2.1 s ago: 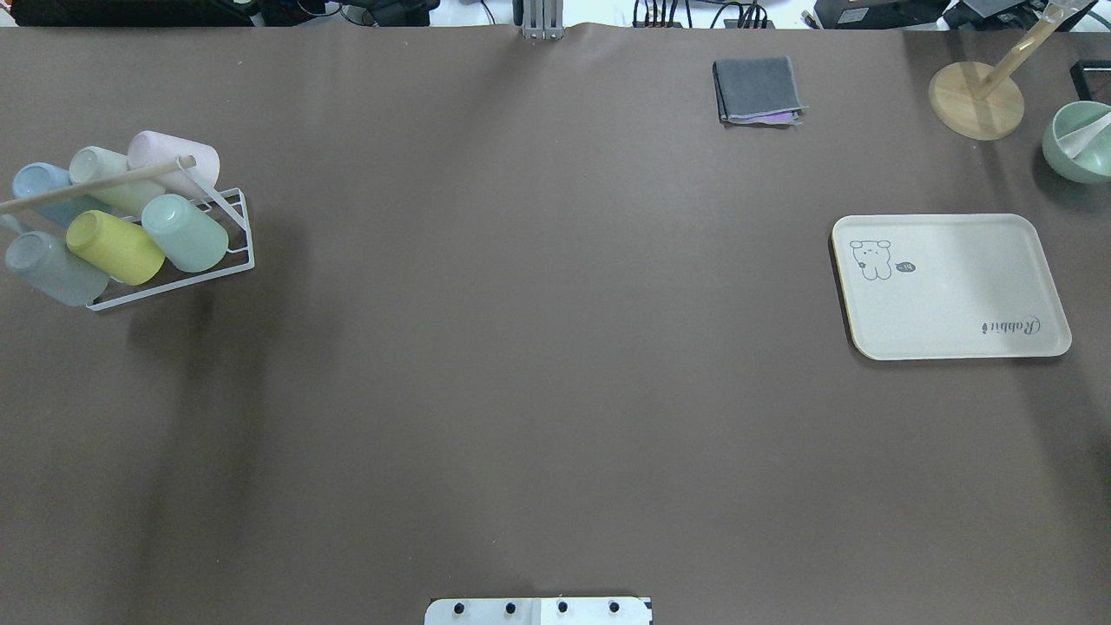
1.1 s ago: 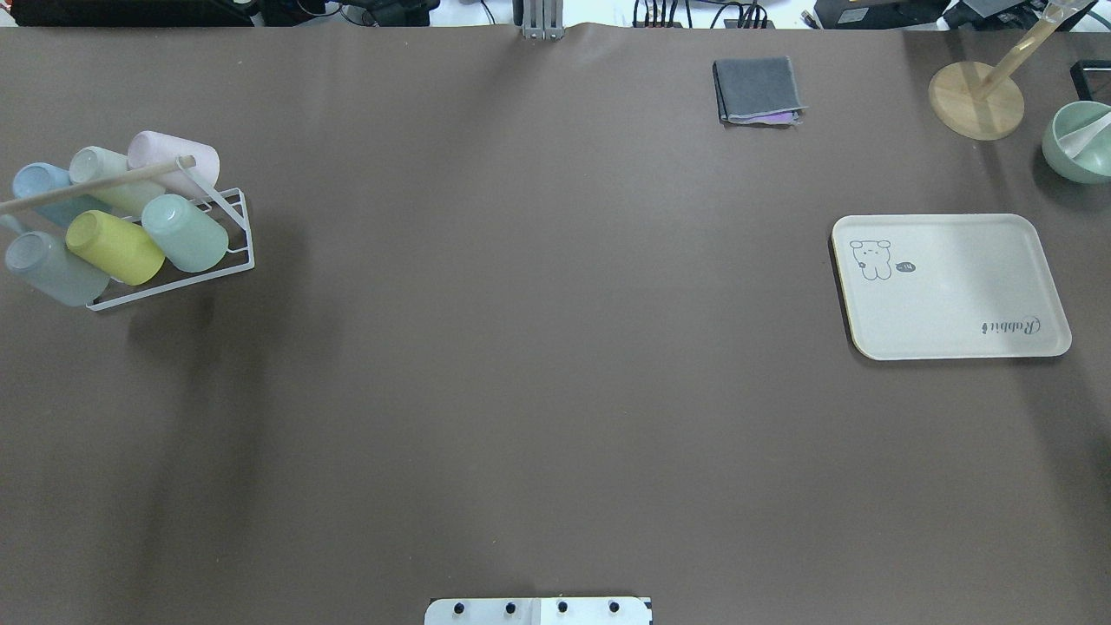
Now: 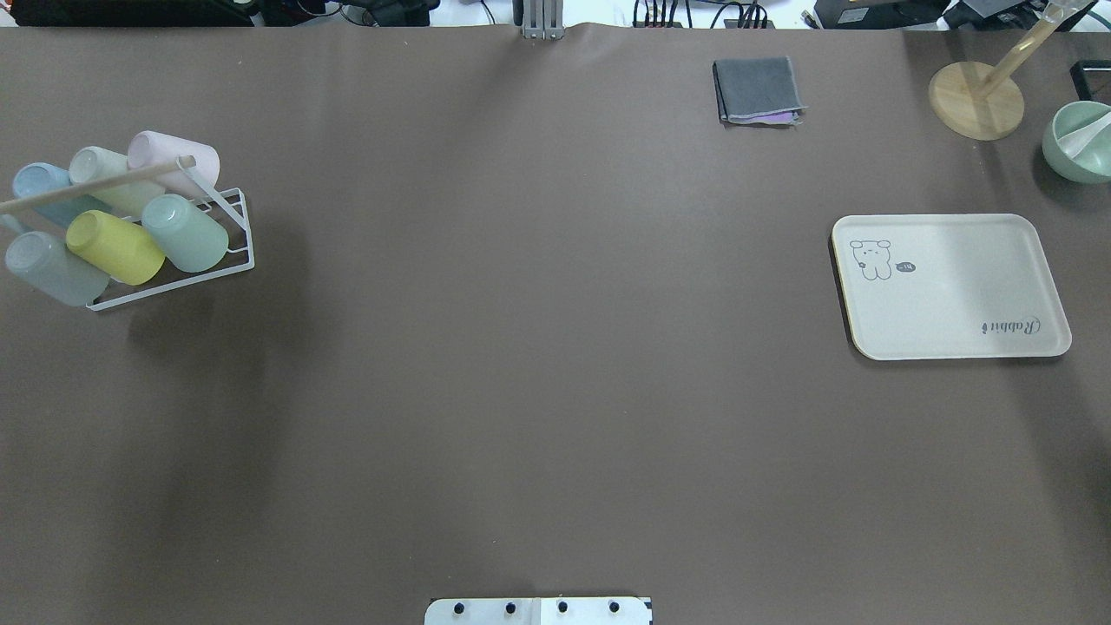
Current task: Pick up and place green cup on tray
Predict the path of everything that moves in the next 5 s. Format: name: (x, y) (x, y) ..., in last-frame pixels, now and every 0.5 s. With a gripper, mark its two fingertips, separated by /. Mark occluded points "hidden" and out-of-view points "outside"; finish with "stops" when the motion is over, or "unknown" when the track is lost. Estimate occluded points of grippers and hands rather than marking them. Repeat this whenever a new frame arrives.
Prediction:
robot's left gripper: outside outside outside (32, 120)/(96, 189) (127, 152)/(149, 233) (177, 144)/(162, 217) (195, 174)/(170, 240) (203, 173)/(172, 236) (215, 174)/(179, 234) (209, 187)/(173, 245) (190, 190)/(161, 253)
robot's right gripper: outside outside outside outside (1108, 302)/outside (1055, 277)/(1104, 267) (1034, 278)/(1083, 273) (1032, 286)/(1072, 282) (1033, 285)/(1060, 282) stops

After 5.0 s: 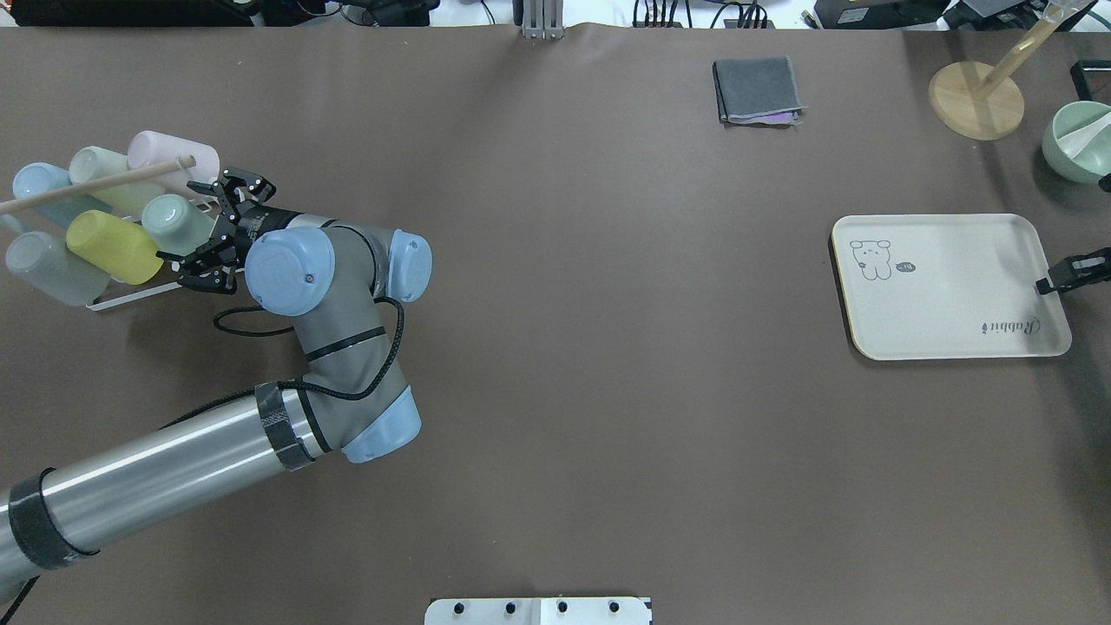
green cup: (184, 233) (184, 233) (184, 233) (184, 233) (184, 233) (183, 232) (171, 221) (152, 201) hidden hidden hidden
white rabbit tray: (950, 286) (942, 292) (937, 293) (956, 236) (857, 164) (757, 161) (625, 224) (575, 233) (560, 235) (551, 236) (545, 236)
robot's left gripper: (192, 189)/(163, 252) (194, 190)/(158, 250) (198, 193)/(156, 249) (195, 197)/(154, 251) (192, 198)/(152, 251) (183, 203)/(152, 243) (174, 198)/(142, 237) (155, 179)/(120, 221) (138, 182)/(103, 228) (133, 217)/(119, 273) (197, 248)/(221, 298)
robot's right gripper: (1034, 287)/(1053, 285) (1035, 287)/(1049, 286) (1028, 273)/(1030, 272) (1065, 226)/(1067, 227) (973, 159)/(975, 160) (804, 181)/(807, 182) (724, 224)/(727, 225) (675, 232)/(678, 233) (649, 227)/(652, 227) (645, 227)/(650, 228) (640, 212)/(682, 219)

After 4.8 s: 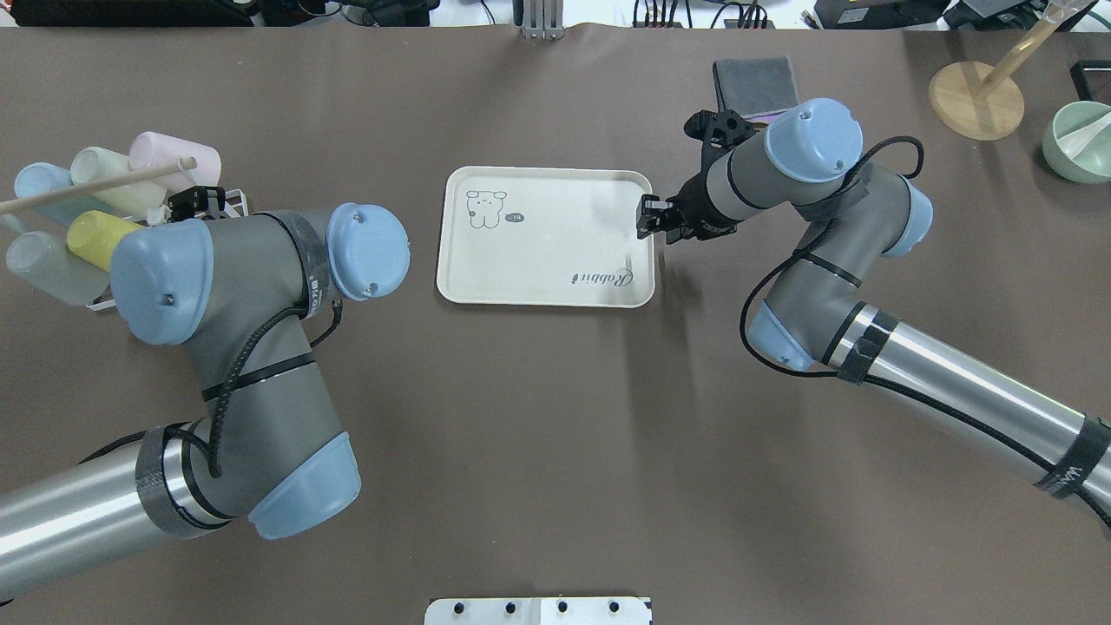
green cup: hidden hidden hidden (519, 144) (520, 148) (520, 153) (516, 161) (514, 163) (523, 159) (524, 161) (542, 182)
robot's left gripper: (170, 236)/(180, 291) (257, 252)/(297, 290) (398, 218)/(443, 238) (479, 158)/(525, 172) (530, 155)/(575, 167) (511, 166)/(555, 172) (499, 171)/(543, 172) (496, 173)/(539, 172) (509, 169)/(551, 164) (506, 169)/(549, 163) (523, 189)/(566, 185)
robot's right gripper: (637, 225)/(664, 230) (669, 176)/(727, 184) (808, 134)/(872, 134) (922, 109)/(998, 93) (1107, 163)/outside outside outside outside stops

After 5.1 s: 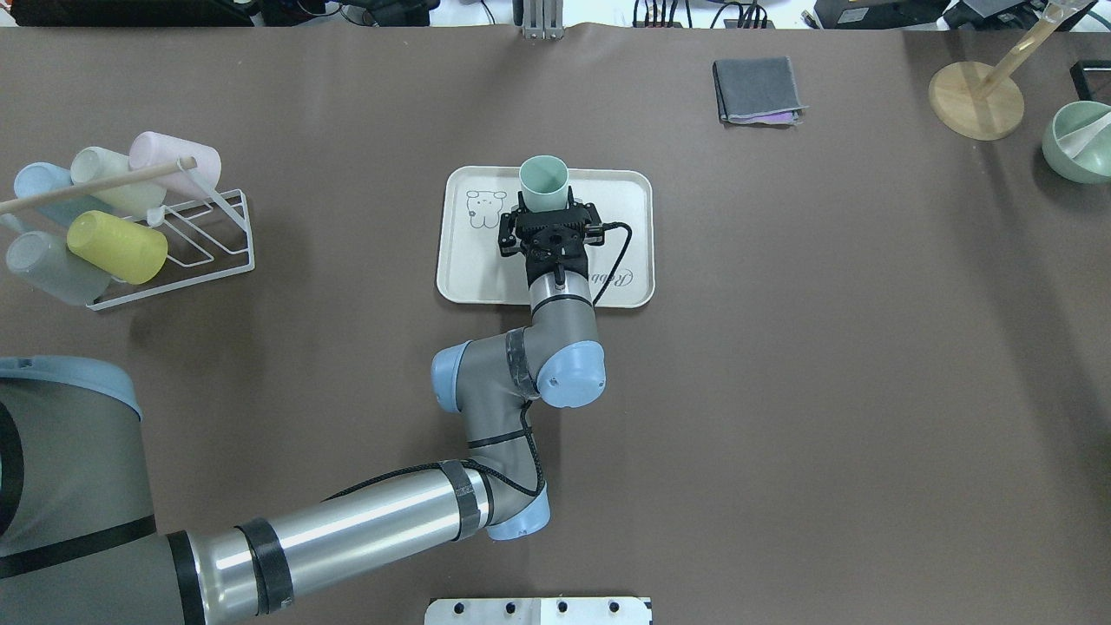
green cup: (545, 186) (542, 189) (540, 193) (540, 201) (540, 210) stops
robot's left gripper: (525, 193)/(567, 189) (522, 197)/(564, 193) (520, 200)/(562, 196) (515, 209)/(568, 204) (513, 210)/(574, 209) (509, 205)/(572, 205) (517, 195)/(582, 197) (538, 166)/(604, 183) (507, 112)/(568, 140) (414, 74)/(474, 103) (237, 18)/(304, 45)

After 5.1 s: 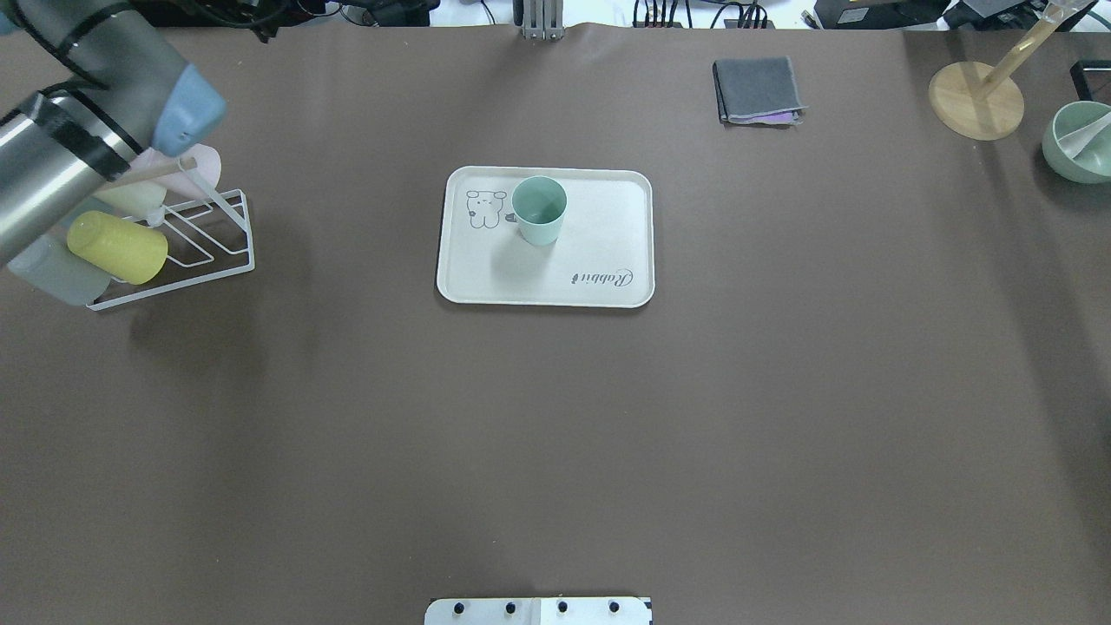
robot's left gripper: (197, 9)/(265, 36) outside/(34, 24) outside outside outside outside outside outside outside outside outside

